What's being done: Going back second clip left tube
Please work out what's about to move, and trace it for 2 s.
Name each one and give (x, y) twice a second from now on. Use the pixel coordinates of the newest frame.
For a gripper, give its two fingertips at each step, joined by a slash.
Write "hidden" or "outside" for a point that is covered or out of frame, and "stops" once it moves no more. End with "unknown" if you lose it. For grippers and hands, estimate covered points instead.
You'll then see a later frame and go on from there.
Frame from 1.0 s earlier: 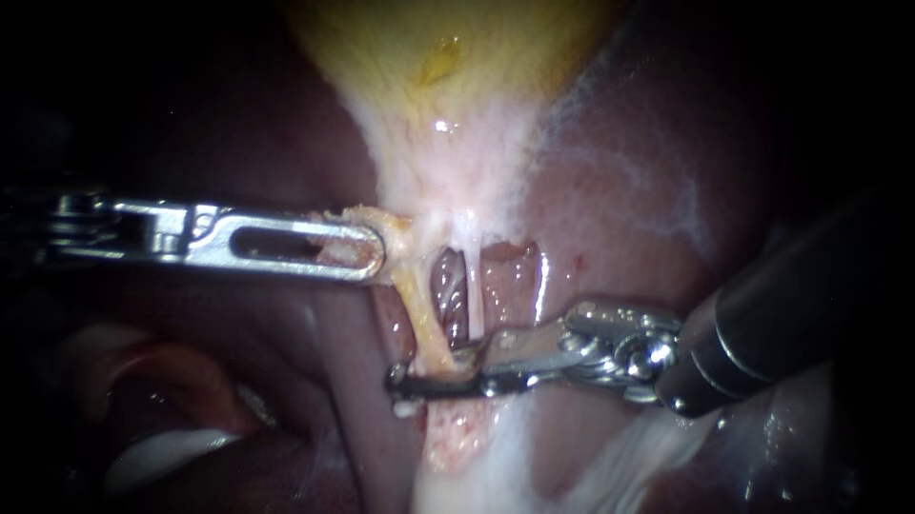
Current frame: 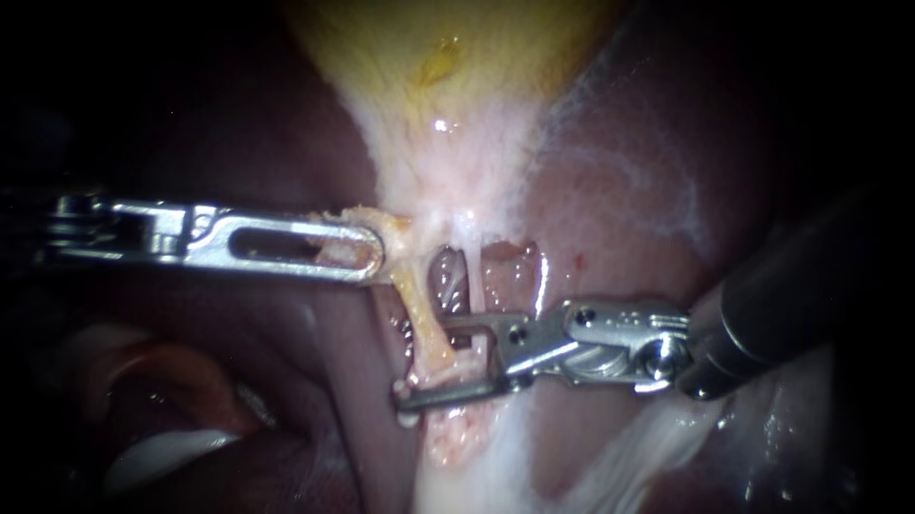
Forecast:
white surgical clip: (436, 378) (416, 377) stops
right gripper: (400, 405)/(417, 336) (410, 425)/(425, 348) (446, 378)/(452, 300) (499, 354)/(503, 268) (552, 330)/(553, 237)

